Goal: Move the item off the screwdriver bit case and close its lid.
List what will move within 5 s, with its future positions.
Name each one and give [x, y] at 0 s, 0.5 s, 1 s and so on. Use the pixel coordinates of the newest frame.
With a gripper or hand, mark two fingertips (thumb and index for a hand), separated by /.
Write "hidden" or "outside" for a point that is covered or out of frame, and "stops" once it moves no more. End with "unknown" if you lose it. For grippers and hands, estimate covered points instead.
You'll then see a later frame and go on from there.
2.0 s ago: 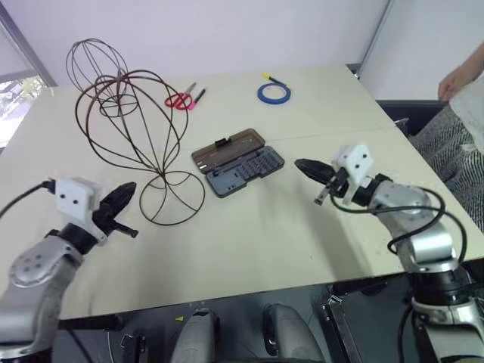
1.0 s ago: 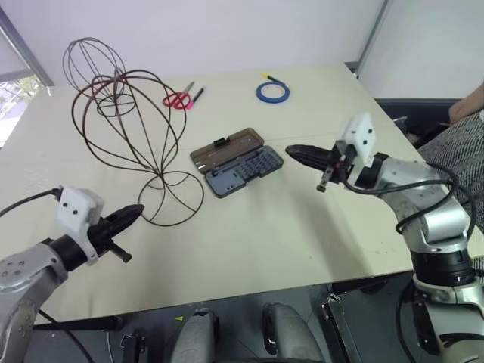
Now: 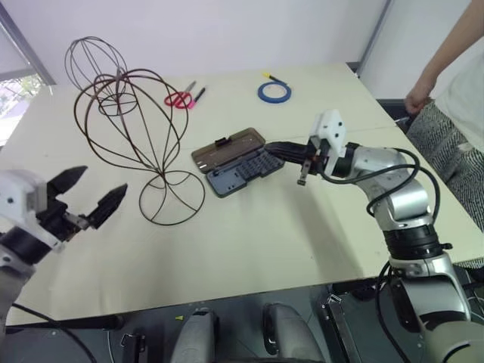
brown wire hat stand: [139, 147] [139, 147] [131, 143] [95, 136] [36, 129] [19, 187] [10, 221] stops
left gripper: [88, 166]/[127, 184] [100, 146]/[133, 159] [106, 142]/[121, 149] [76, 140]/[80, 142] [11, 142]/[15, 144] outside outside [0, 219]/[0, 214] [85, 199]/[113, 201] [162, 176]/[189, 191] [190, 174]/[215, 194]
right gripper: [264, 147]/[266, 144] [265, 148]/[267, 145] [266, 149]/[268, 146] [262, 150]/[264, 147] [254, 154]/[256, 151] [254, 159]/[256, 156] [253, 162]/[256, 159] [253, 162]/[256, 159] [259, 152]/[262, 149] [263, 135]/[273, 121] [255, 134]/[271, 112]
human hand: [415, 111]/[408, 113] [432, 106]/[426, 110] [435, 109]/[429, 113] [432, 112]/[426, 115] [429, 113]/[423, 116] [424, 109]/[418, 112] [423, 108]/[416, 112] [429, 113]/[423, 117] [429, 114]/[422, 117] [428, 112]/[422, 116] [427, 109]/[421, 113]

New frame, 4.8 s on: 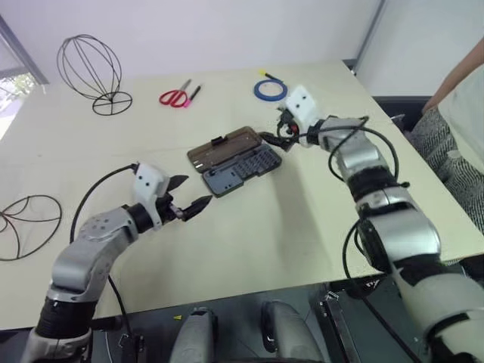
screwdriver bit case with brown lid: [237, 163] [237, 163] [237, 163] [237, 163] [235, 165] [232, 168] [227, 171] stops
left gripper: [188, 177]/[213, 196] [193, 170]/[218, 191] [180, 155]/[207, 173] [171, 142]/[200, 154] [174, 145]/[198, 151] [180, 154]/[193, 158] [179, 164]/[185, 167] [178, 179]/[183, 182] [166, 171]/[192, 181] [166, 160]/[194, 172] [176, 159]/[203, 168]
right gripper: [258, 134]/[278, 110] [250, 135]/[262, 115] [256, 157]/[266, 131] [253, 170]/[269, 136] [249, 168]/[267, 131] [250, 166]/[269, 130] [251, 165]/[270, 131] [249, 167]/[268, 132] [245, 168]/[265, 134] stops

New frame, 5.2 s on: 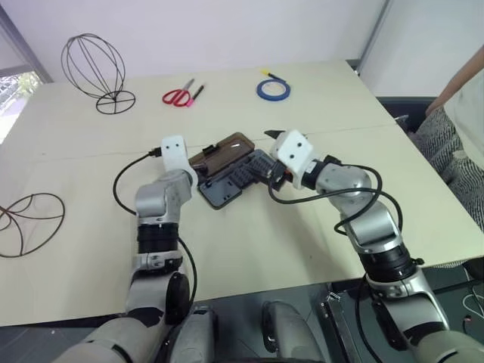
screwdriver bit case with brown lid: [228, 171] [228, 171] [228, 172] [226, 187] [210, 213] [208, 224] stops
left gripper: [180, 159]/[206, 167] [184, 166]/[205, 175] [186, 172]/[193, 175] [183, 175]/[188, 178] [165, 193]/[170, 195] [158, 204]/[164, 206] [159, 195]/[173, 197] [140, 161]/[182, 159] [176, 185]/[179, 188] [185, 216]/[187, 219] [191, 238]/[192, 241]
right gripper: [244, 166]/[264, 132] [240, 167]/[260, 134] [238, 166]/[259, 133] [240, 166]/[260, 131] [237, 163]/[258, 130] [233, 171]/[251, 138] [232, 173]/[249, 139] [230, 175]/[246, 140] [230, 177]/[245, 144] [243, 179]/[259, 150] [248, 184]/[264, 156]
human hand: [432, 112]/[426, 116] [431, 112]/[425, 116] [429, 112]/[423, 116] [427, 109]/[421, 113] [423, 106]/[417, 110] stops

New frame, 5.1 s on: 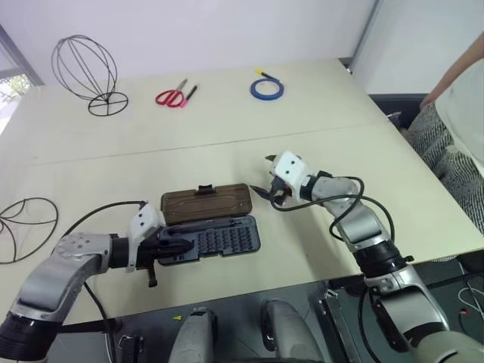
screwdriver bit case with brown lid: [209, 224] [209, 224] [209, 224] [208, 219] [207, 213] [209, 212] [208, 216] stops
left gripper: [192, 242]/[194, 246] [192, 241]/[193, 245] [192, 240]/[194, 244] [192, 240]/[194, 244] [191, 226]/[193, 229] [183, 179]/[185, 182] [151, 113]/[154, 115] [177, 181]/[179, 184] [181, 223]/[183, 226] [184, 227]/[186, 230] [187, 225]/[188, 228]
right gripper: [249, 185]/[265, 157] [244, 191]/[254, 162] [237, 193]/[242, 165] [236, 189]/[240, 172] [238, 181]/[239, 177] [238, 176]/[236, 172] [234, 181]/[230, 175] [238, 163]/[236, 160] [234, 177]/[238, 163] [234, 190]/[243, 165] [237, 189]/[247, 165]

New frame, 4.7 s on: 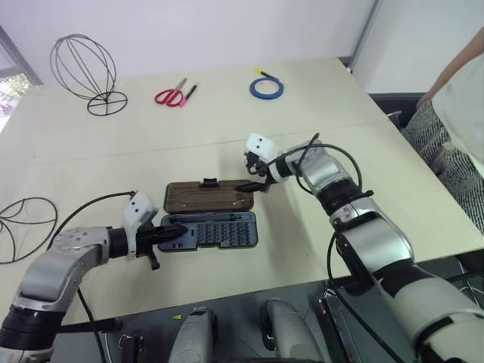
left gripper: [186, 227]/[188, 230] [188, 223]/[189, 226] [187, 220]/[188, 223] [185, 217]/[187, 220] [182, 209]/[184, 212] [183, 208]/[185, 211] [184, 209]/[186, 212] [187, 209]/[189, 212] stops
right gripper: [235, 188]/[245, 164] [238, 189]/[249, 166] [240, 187]/[247, 172] [242, 184]/[245, 178] [237, 183]/[239, 179] [238, 180]/[240, 176] [252, 175]/[254, 172] [258, 174]/[260, 169] [249, 182]/[257, 163] [248, 196]/[257, 167] [253, 201]/[259, 183]

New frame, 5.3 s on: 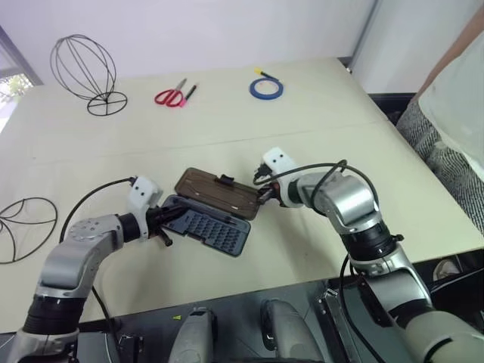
screwdriver bit case with brown lid: [211, 212] [206, 210] [205, 200] [203, 197] [203, 201] [203, 201] [203, 201] [203, 201] [203, 201] [201, 201] [197, 201]
left gripper: [187, 206]/[189, 209] [185, 194]/[187, 197] [150, 138]/[153, 140] [134, 142]/[138, 144] [155, 166]/[157, 169] [172, 187]/[175, 190] [180, 202]/[182, 205] [182, 203]/[184, 206] [182, 204]/[183, 208] [176, 205]/[178, 208] [173, 202]/[175, 205]
right gripper: [256, 200]/[259, 192] [251, 190]/[253, 185] [246, 179]/[246, 171] [245, 176]/[240, 158] [241, 175]/[235, 153] [241, 160]/[239, 151] [231, 162]/[238, 149] [222, 169]/[230, 152] [214, 177]/[224, 156] [214, 180]/[223, 163] [222, 172]/[225, 166]

